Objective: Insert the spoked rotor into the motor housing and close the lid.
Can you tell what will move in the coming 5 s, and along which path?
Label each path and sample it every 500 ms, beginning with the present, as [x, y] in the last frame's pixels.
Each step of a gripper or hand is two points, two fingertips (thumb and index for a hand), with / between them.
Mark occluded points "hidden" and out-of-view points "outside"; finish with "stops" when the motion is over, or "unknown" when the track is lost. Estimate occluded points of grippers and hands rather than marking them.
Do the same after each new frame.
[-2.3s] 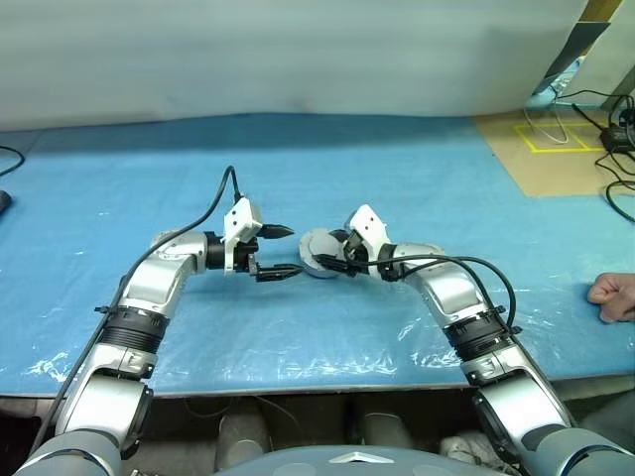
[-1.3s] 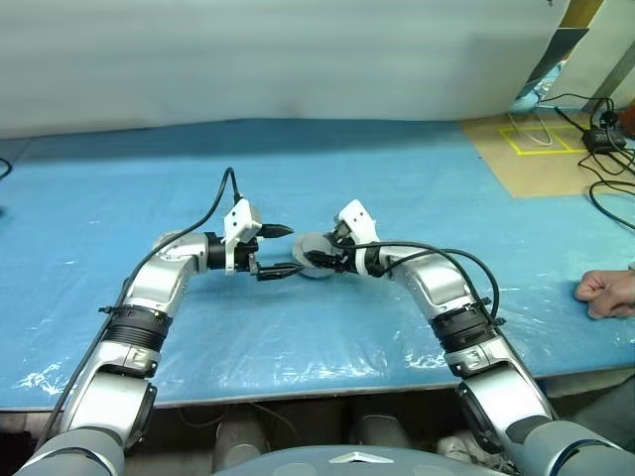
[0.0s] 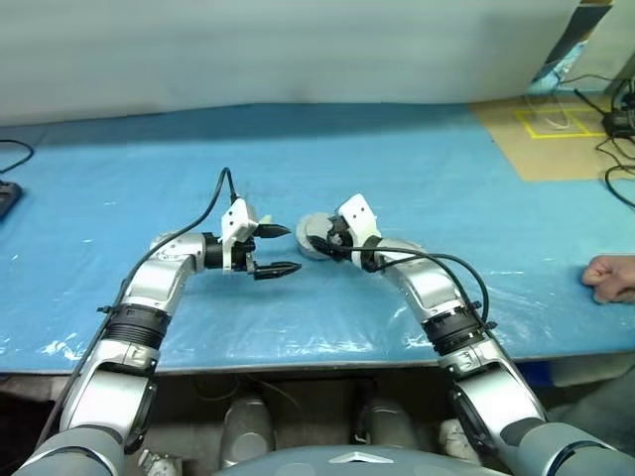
round grey lid: [319, 234] [315, 234] [312, 236] [312, 236] [312, 234] [310, 235] [308, 235] [311, 241] [316, 254] stops
round grey motor housing: [319, 239] [314, 240] [312, 243] [311, 244] [312, 244] [310, 243] [308, 241] [311, 247] [316, 260] stops
left gripper: [303, 266]/[292, 231] [301, 261]/[292, 226] [297, 261]/[288, 225] [286, 257]/[276, 222] [281, 256]/[269, 223] [283, 257]/[272, 224] [285, 258]/[274, 224] [289, 260]/[278, 226] [294, 263]/[283, 229] [305, 257]/[303, 247] [302, 251]/[301, 247]
right gripper: [307, 237]/[326, 218] [304, 237]/[324, 218] [304, 239]/[324, 221] [303, 238]/[322, 220] [301, 237]/[319, 218] [299, 239]/[317, 218] [297, 241]/[314, 217] [301, 249]/[315, 223] [308, 263]/[319, 234] stops
human hand: [596, 299]/[601, 288] [595, 299]/[599, 287] [598, 303]/[602, 292] [599, 306]/[603, 294] [599, 306]/[603, 294] [594, 302]/[599, 290] [589, 297]/[594, 286] [593, 306]/[598, 294] [601, 317]/[605, 305] [598, 314]/[603, 302] [607, 317]/[609, 306]

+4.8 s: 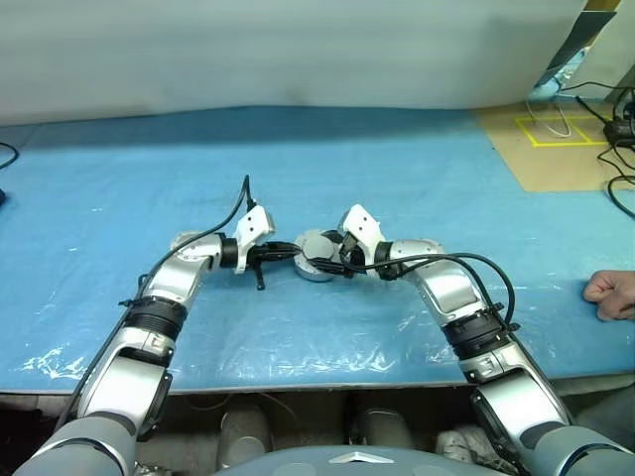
round grey lid: [317, 253] [320, 253] [321, 252] [321, 250] [318, 250] [314, 250] [304, 246] [299, 215] [295, 205] stops
round grey motor housing: [317, 259] [320, 259] [321, 258] [321, 257] [318, 256] [314, 256] [304, 252] [299, 221] [295, 210] stops
left gripper: [301, 251]/[300, 247] [303, 250]/[302, 247] [305, 248]/[302, 246] [304, 246]/[301, 244] [301, 246]/[298, 244] [299, 245]/[296, 243] [285, 230]/[283, 228] [258, 209]/[254, 217] [284, 199]/[279, 208] [304, 191]/[298, 202] [306, 190]/[301, 200]
right gripper: [307, 260]/[320, 234] [309, 261]/[325, 232] [333, 259]/[342, 250] [336, 257]/[341, 264] [329, 251]/[335, 261] [329, 249]/[334, 258] [320, 241]/[326, 252] [319, 211]/[322, 224] [316, 201]/[321, 214] stops
human hand: [599, 316]/[603, 304] [620, 318]/[617, 307] [627, 303]/[628, 288] [624, 290]/[630, 275] [622, 289]/[628, 276] [620, 288]/[626, 275] [608, 277]/[613, 264] [619, 281]/[625, 267] [623, 284]/[629, 270] stops

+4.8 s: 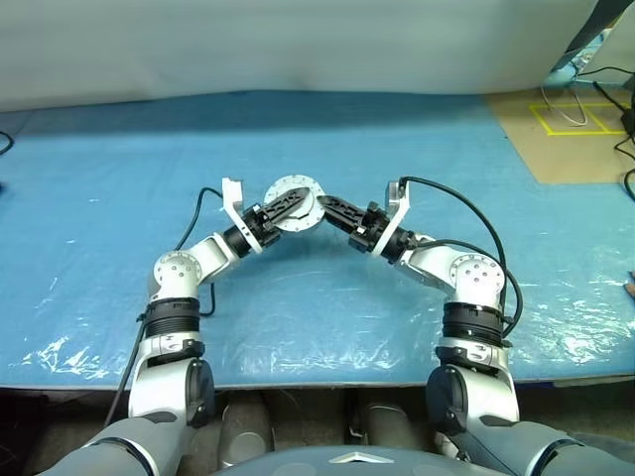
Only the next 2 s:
round grey lid: [296, 202] [290, 206] [297, 211] [264, 202] [236, 199]
round grey motor housing: [296, 206] [290, 209] [297, 213] [265, 205] [237, 204]
left gripper: [310, 189]/[304, 199] [304, 192]/[299, 201] [309, 198]/[303, 207] [275, 188]/[271, 198] [247, 184]/[245, 194]
right gripper: [316, 197]/[321, 210] [311, 197]/[317, 211] [315, 187]/[320, 205] [321, 195]/[327, 208] [329, 204]/[335, 213]

